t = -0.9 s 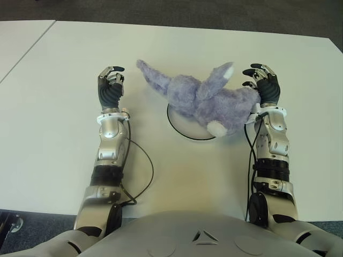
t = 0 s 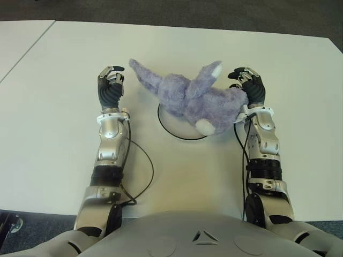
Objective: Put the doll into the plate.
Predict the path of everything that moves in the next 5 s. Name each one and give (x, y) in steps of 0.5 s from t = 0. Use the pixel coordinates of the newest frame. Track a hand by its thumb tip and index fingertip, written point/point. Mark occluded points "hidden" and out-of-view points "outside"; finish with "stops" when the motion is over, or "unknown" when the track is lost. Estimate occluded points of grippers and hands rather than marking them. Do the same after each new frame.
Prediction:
purple plush rabbit doll: (195, 100) (191, 99) (188, 99) stops
white plate with black rim: (186, 114) (182, 114) (179, 114) stops
left robot hand: (122, 78)/(124, 69) (122, 78)/(125, 69) (122, 78)/(125, 69) (122, 78)/(125, 69) (123, 79)/(125, 70) (125, 80)/(128, 71) (128, 80)/(131, 72) stops
right robot hand: (229, 87)/(228, 76) (225, 87)/(223, 77) (221, 87)/(219, 78) (219, 87)/(217, 78) (220, 86)/(218, 78) (227, 83)/(225, 75) (235, 82)/(234, 73) (242, 85)/(241, 77) (247, 91)/(245, 84) (249, 96)/(247, 89) (249, 100)/(248, 93)

